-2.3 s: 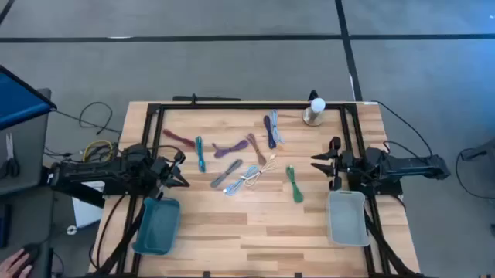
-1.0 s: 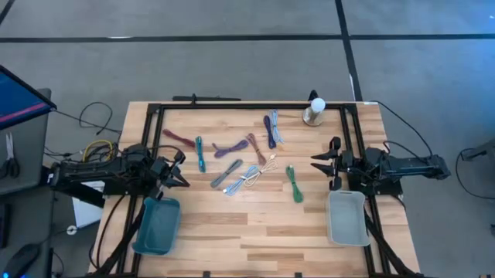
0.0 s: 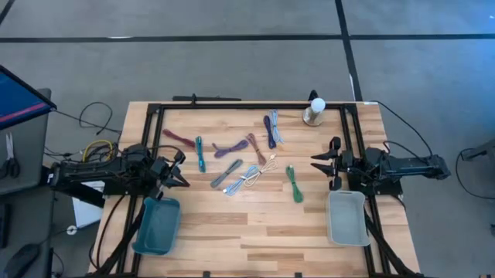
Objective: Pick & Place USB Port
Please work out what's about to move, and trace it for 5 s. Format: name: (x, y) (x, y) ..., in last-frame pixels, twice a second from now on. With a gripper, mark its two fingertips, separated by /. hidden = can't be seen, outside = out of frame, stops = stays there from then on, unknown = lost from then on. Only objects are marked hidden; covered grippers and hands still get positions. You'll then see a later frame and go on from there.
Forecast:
robot's left gripper: (189, 186)/(189, 186) (190, 186)/(189, 186) (189, 186)/(189, 186) (189, 186)/(189, 186) (189, 186)/(189, 186) (189, 186)/(189, 186) (189, 185)/(189, 186) (189, 185)/(188, 185) (189, 185)/(188, 185) (194, 167)/(194, 167) (194, 163)/(194, 164)
robot's right gripper: (311, 163)/(311, 157) (311, 163)/(311, 157) (311, 163)/(311, 157) (311, 162)/(311, 157) (311, 162)/(311, 157) (311, 162)/(311, 157) (311, 162)/(311, 157) (311, 162)/(311, 157) (311, 162)/(311, 157) (314, 146)/(316, 142) (309, 145)/(311, 140)

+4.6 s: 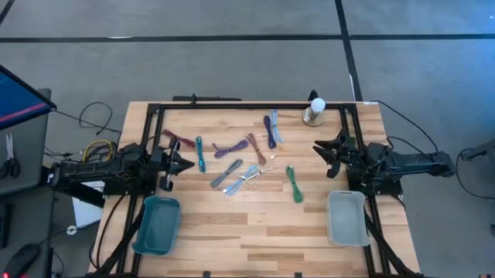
light blue bundled cable: (275, 127) (275, 127) (275, 127) (275, 127) (275, 127) (275, 127) hidden hidden hidden (273, 121) (285, 118)
robot's right gripper: (313, 146)/(315, 142) (309, 144)/(311, 139) (302, 141)/(305, 138) (289, 137)/(294, 133) (277, 138)/(283, 133) (273, 134)/(280, 130) (273, 135)/(279, 131) (276, 135)/(278, 133) (278, 134)/(279, 133) (280, 124)/(280, 124) (294, 125)/(294, 125)

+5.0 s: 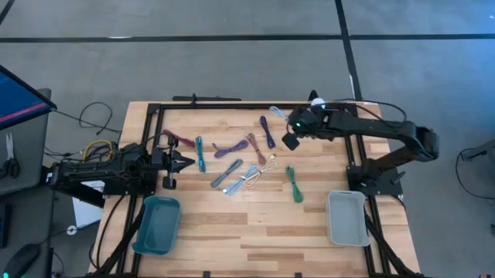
light blue bundled cable: (285, 118) (308, 145) (332, 179) (347, 202) (347, 211) (343, 221) stops
robot's right gripper: (294, 125)/(294, 125) (318, 150)/(318, 149) (343, 188)/(343, 188) (366, 210)/(366, 210) (356, 215)/(356, 215) (348, 224)/(348, 224) (348, 224)/(350, 221) (348, 225)/(352, 221) (334, 213)/(336, 209) (305, 188)/(306, 184) (285, 166)/(287, 162)

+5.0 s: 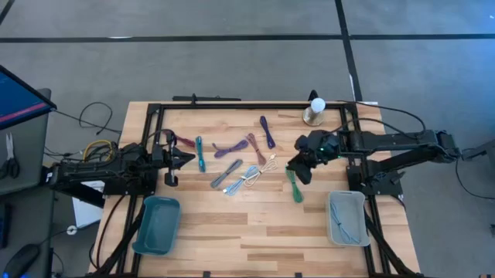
robot's right gripper: (285, 166)/(287, 162) (273, 155)/(276, 151) (271, 148)/(274, 145) (274, 133)/(278, 130) (273, 136)/(276, 133) (266, 129)/(269, 126) (273, 121)/(277, 118) (272, 132)/(275, 129) (270, 136)/(276, 131) (271, 136)/(276, 132) (268, 142)/(273, 139)

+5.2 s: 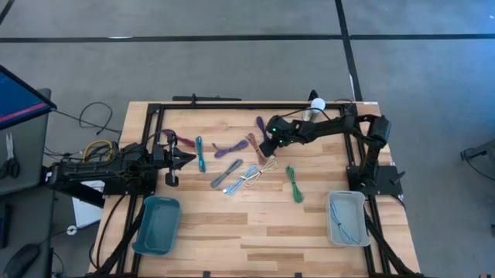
dark purple bundled cable: (265, 132) (259, 131) (260, 125) (250, 136) (230, 152) (216, 158) (211, 160) stops
robot's left gripper: (196, 156)/(196, 157) (196, 156)/(196, 157) (196, 156)/(196, 157) (196, 152)/(196, 155) (203, 152)/(203, 159) (206, 153)/(206, 163) (206, 153)/(206, 162) (206, 157)/(206, 158) stops
robot's right gripper: (264, 145)/(269, 141) (264, 142)/(264, 142) (269, 133)/(269, 133) (262, 150)/(263, 149) (243, 161)/(243, 160) (230, 166)/(230, 165) (226, 166)/(226, 165) (226, 166)/(226, 165) (231, 164)/(231, 160) (252, 163)/(252, 155) (270, 158)/(271, 150)

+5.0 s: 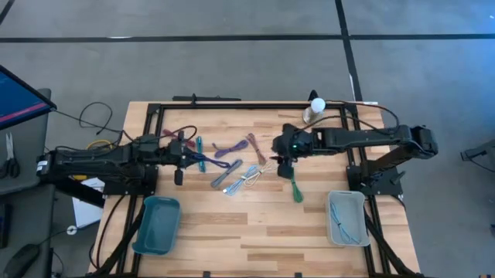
dark purple bundled cable: (209, 160) (198, 179) (175, 196) (163, 208) (162, 213) (164, 216) (166, 219) (168, 225) stops
robot's left gripper: (205, 158)/(205, 159) (193, 177)/(193, 177) (171, 191)/(170, 192) (162, 201)/(161, 202) (162, 200)/(161, 200) (165, 208)/(165, 208) (168, 206)/(169, 210) (161, 214)/(162, 218) (162, 214)/(163, 218) (174, 203)/(172, 207) (200, 172)/(199, 179)
robot's right gripper: (270, 158)/(271, 150) (289, 149)/(292, 143) (295, 150)/(298, 145) (293, 151)/(296, 146) (291, 149)/(294, 144) (291, 149)/(294, 144) (291, 149)/(294, 144) (291, 149)/(294, 144) (292, 148)/(294, 143) stops

